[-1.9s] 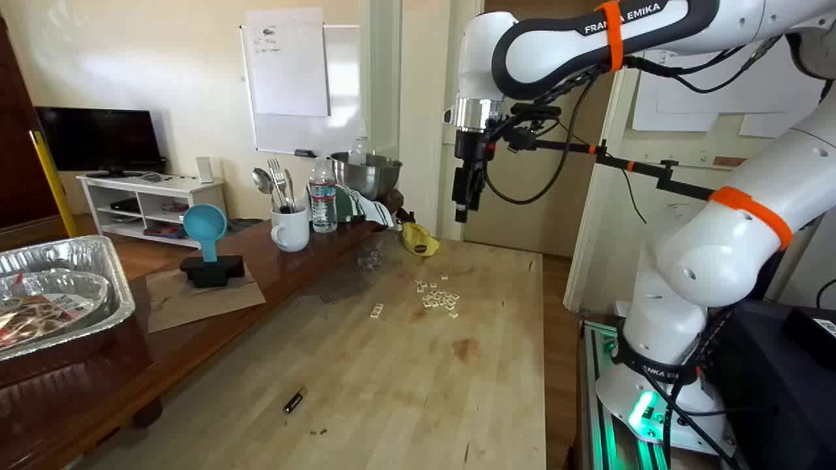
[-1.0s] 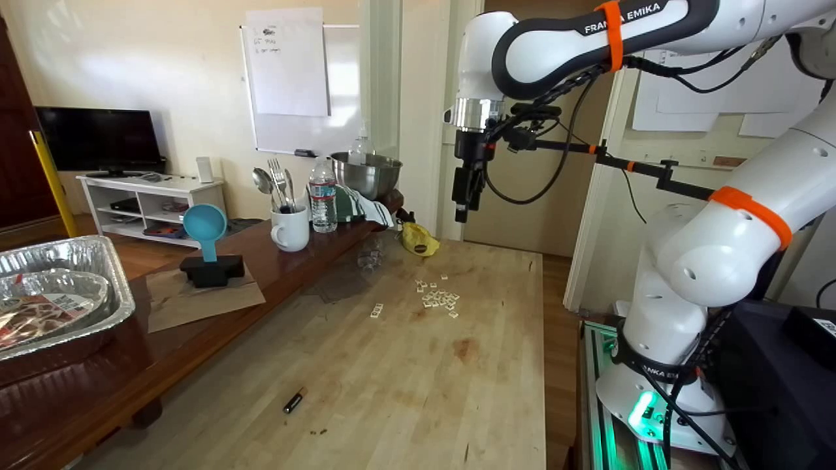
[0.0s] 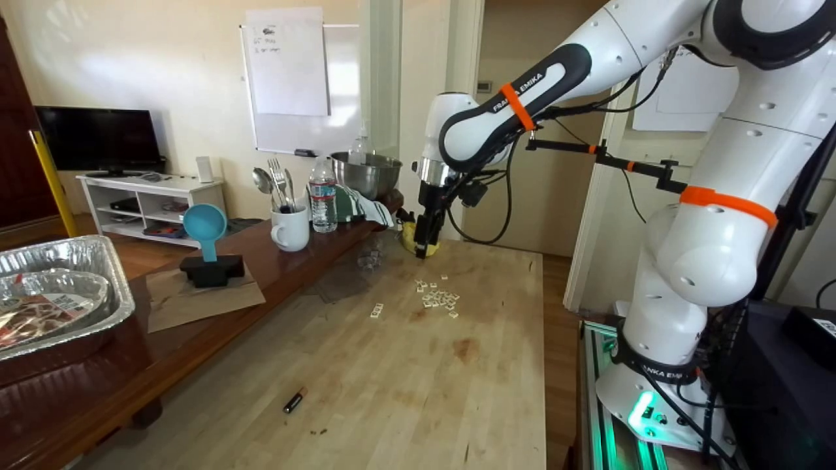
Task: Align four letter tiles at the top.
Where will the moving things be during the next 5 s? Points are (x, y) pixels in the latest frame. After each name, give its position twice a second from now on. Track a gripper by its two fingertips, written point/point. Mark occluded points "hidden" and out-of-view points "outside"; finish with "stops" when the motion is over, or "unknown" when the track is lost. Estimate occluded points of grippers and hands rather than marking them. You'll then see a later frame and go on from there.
gripper: (432, 244)/(422, 257) (431, 240)/(421, 252) (424, 246)/(428, 261) (418, 257)/(431, 273) (416, 258)/(430, 273) (419, 262)/(432, 277) (417, 272)/(422, 279) (418, 283)/(418, 283) (420, 287)/(421, 288) (417, 288)/(417, 288) (408, 291)/(408, 292)

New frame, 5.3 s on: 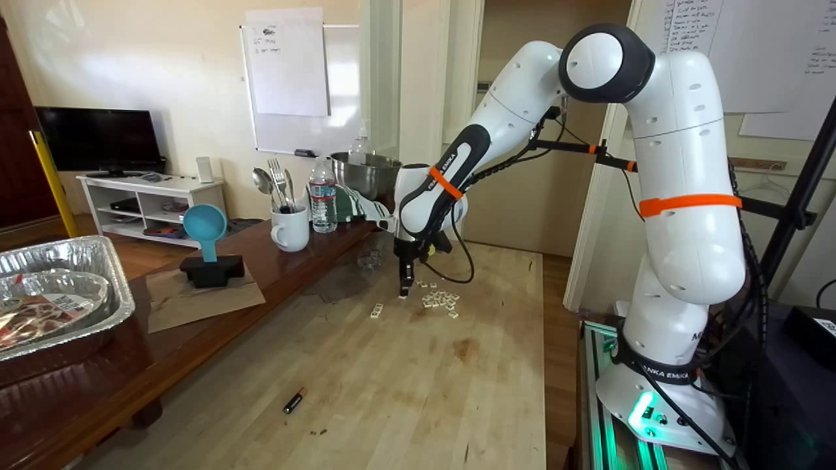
white letter tile: (402, 296) (399, 298) (398, 298) (398, 298) (398, 298) (398, 298) (397, 298) (394, 298) (390, 300) stops
gripper: (404, 294)/(404, 294) (400, 295)/(400, 295) (394, 284)/(394, 284) (397, 283)/(397, 283) (395, 287)/(396, 287) (398, 294)/(398, 294) (399, 294)/(399, 294) (393, 294)/(393, 294) (390, 295)/(390, 295) stops

